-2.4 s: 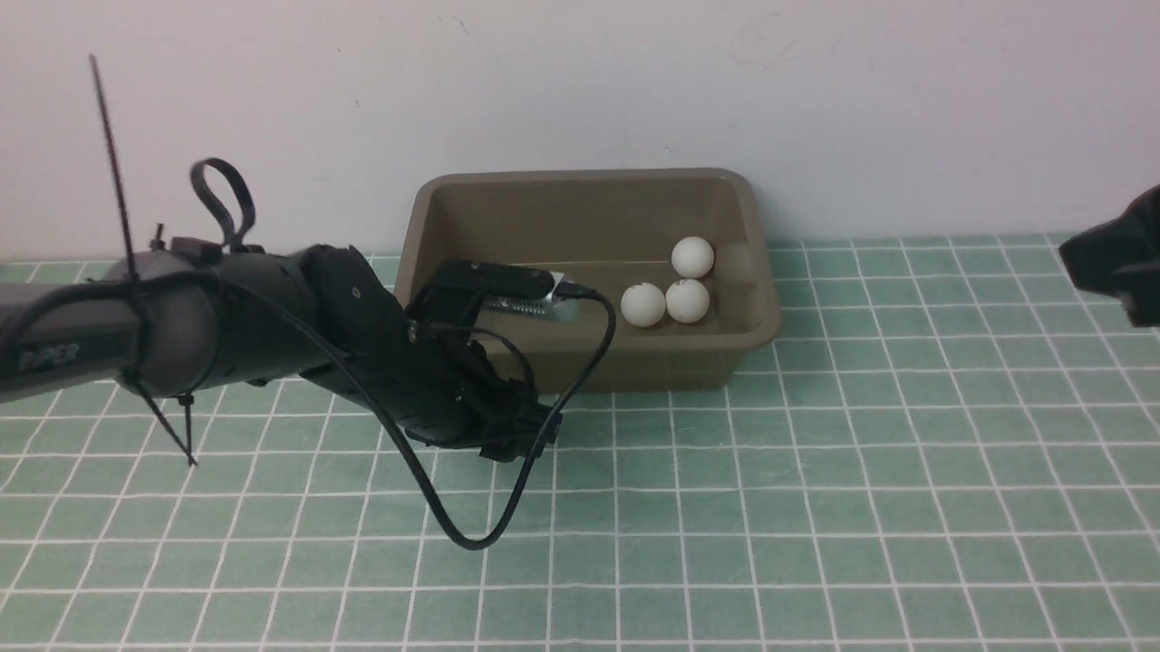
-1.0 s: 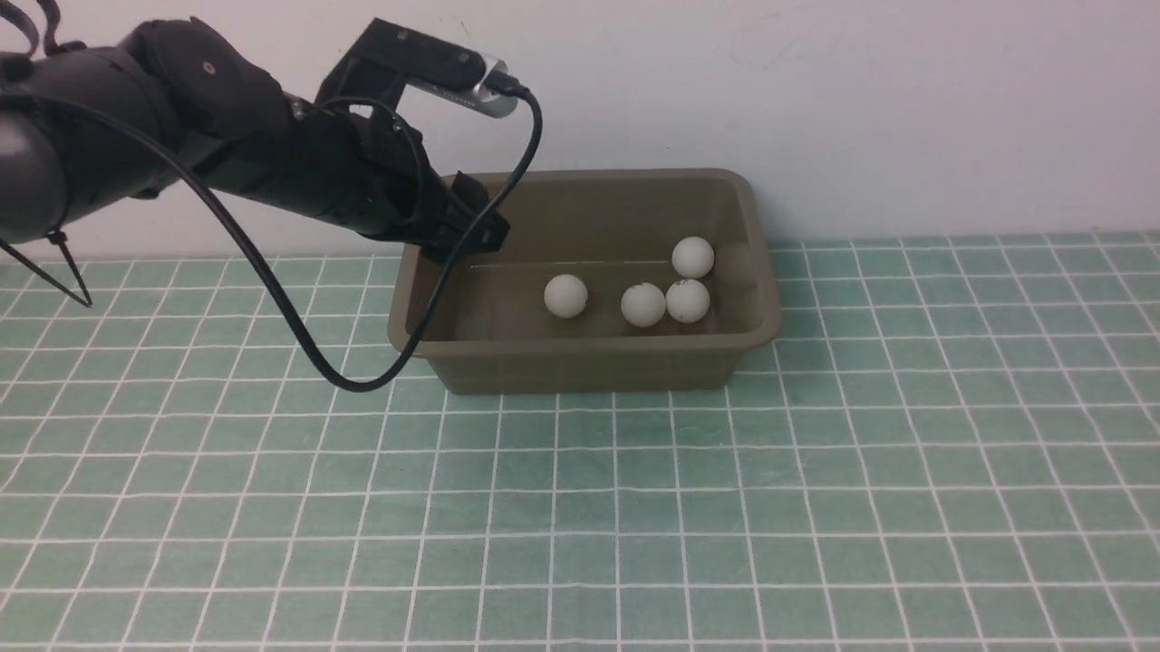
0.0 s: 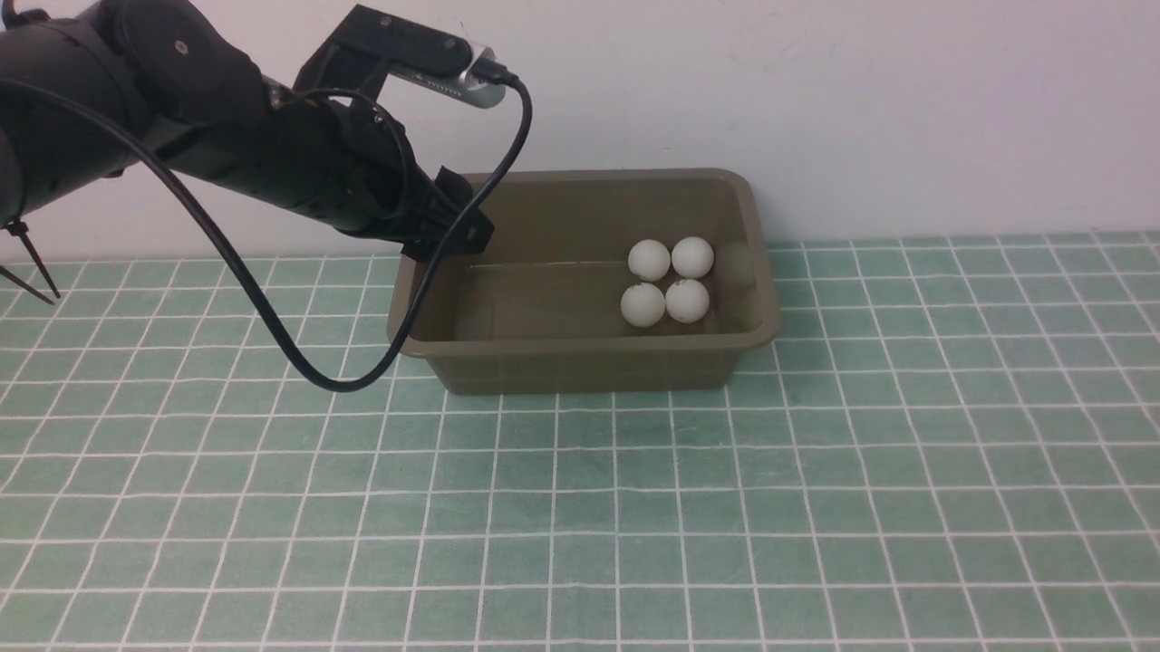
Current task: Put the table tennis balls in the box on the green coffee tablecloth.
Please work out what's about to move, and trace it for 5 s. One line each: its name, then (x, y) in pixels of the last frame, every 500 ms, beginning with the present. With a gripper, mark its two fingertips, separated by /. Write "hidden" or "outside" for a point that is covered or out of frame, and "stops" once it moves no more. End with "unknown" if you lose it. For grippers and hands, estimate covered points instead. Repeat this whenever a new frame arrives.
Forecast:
white table tennis ball: (649, 259) (634, 264) (618, 266) (623, 266) stops
robot's left gripper: (433, 209)/(486, 235) (438, 210)/(492, 233) (443, 210)/(497, 231) (444, 211)/(498, 232) (444, 211)/(498, 232) (444, 211)/(498, 232) (445, 217)/(499, 239) (486, 201)/(541, 207) (367, 127)/(422, 128) outside outside

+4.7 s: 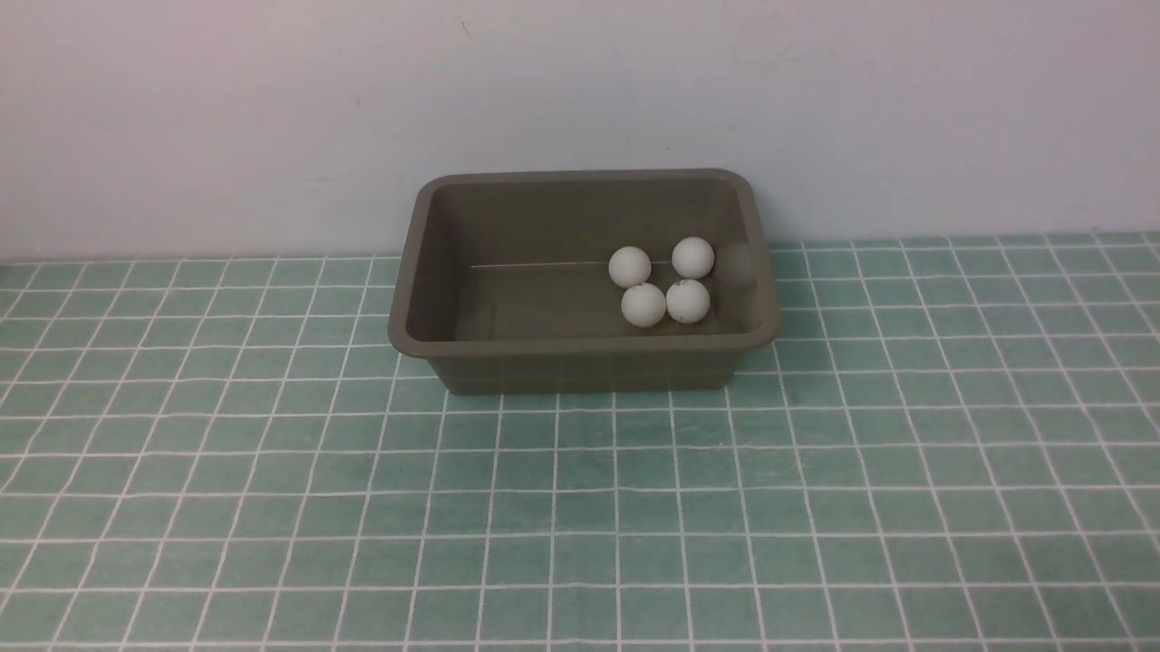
robot's left gripper: outside outside/(33, 560) outside outside outside stops

